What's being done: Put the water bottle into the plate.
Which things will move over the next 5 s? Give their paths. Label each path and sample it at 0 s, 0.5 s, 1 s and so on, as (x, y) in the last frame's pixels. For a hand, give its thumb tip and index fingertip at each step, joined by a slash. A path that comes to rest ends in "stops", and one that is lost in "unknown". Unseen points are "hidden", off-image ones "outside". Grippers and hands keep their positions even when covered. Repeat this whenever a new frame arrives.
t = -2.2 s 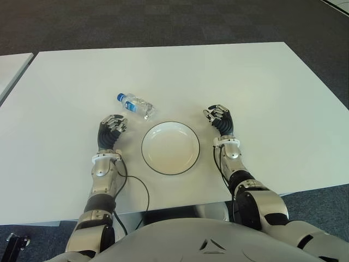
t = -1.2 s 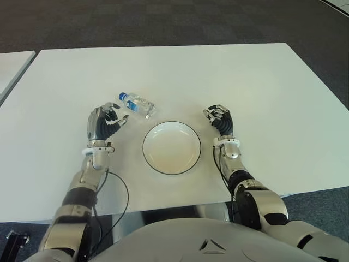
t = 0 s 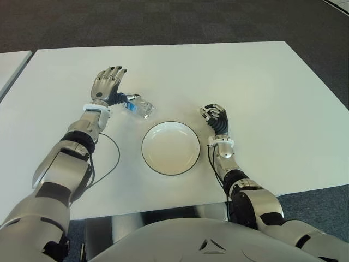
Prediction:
clear water bottle with blue cap: (136, 106) (136, 106) (129, 106) (115, 106) (109, 107) (105, 108) (101, 108) (98, 108) stops
left robot hand: (140, 97)/(126, 70) (145, 100)/(136, 77) (144, 108)/(139, 86) (138, 119)/(138, 96) (133, 117)/(134, 93) (123, 109)/(120, 84) (113, 101)/(106, 75) (102, 82)/(79, 57) (86, 72)/(54, 53) (90, 80)/(61, 69) (100, 91)/(76, 87)

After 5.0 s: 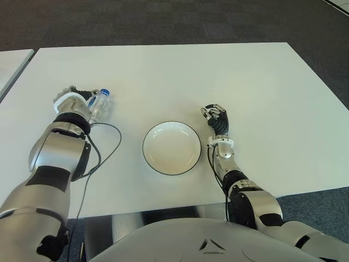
clear water bottle with blue cap: (98, 108) (98, 108) (101, 108) (107, 108) (119, 110) (113, 110) (110, 110) stops
left robot hand: (99, 91)/(74, 87) (110, 94)/(89, 89) (116, 95)/(99, 91) (120, 95)/(104, 91) (126, 101)/(110, 93) (128, 105)/(105, 95) (127, 108)/(103, 96) (127, 112)/(105, 96) (127, 112)/(106, 97) (126, 111)/(105, 99) (125, 109)/(103, 99)

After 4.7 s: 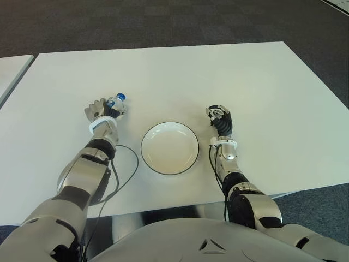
clear water bottle with blue cap: (111, 109) (109, 106) (108, 105) (110, 103) (121, 100) (131, 93) (148, 96) (166, 113) (174, 131) (176, 143) (176, 142)
left robot hand: (126, 110)/(105, 99) (124, 108)/(102, 99) (123, 106)/(101, 98) (126, 105)/(104, 96) (137, 105)/(115, 92) (148, 99)/(126, 80) (164, 107)/(147, 81) (179, 127)/(168, 98) (183, 145)/(178, 117) (183, 158)/(182, 130) (182, 156)/(182, 130)

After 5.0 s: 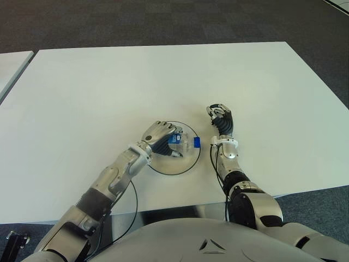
left robot hand: (182, 156)/(182, 130) (181, 156)/(183, 128) (181, 154)/(185, 123) (182, 152)/(185, 118) (184, 146)/(184, 110) (184, 139)/(178, 101) (183, 132)/(168, 92) (170, 123)/(150, 87) (143, 111)/(120, 88) (130, 109)/(110, 94) (130, 116)/(118, 105)

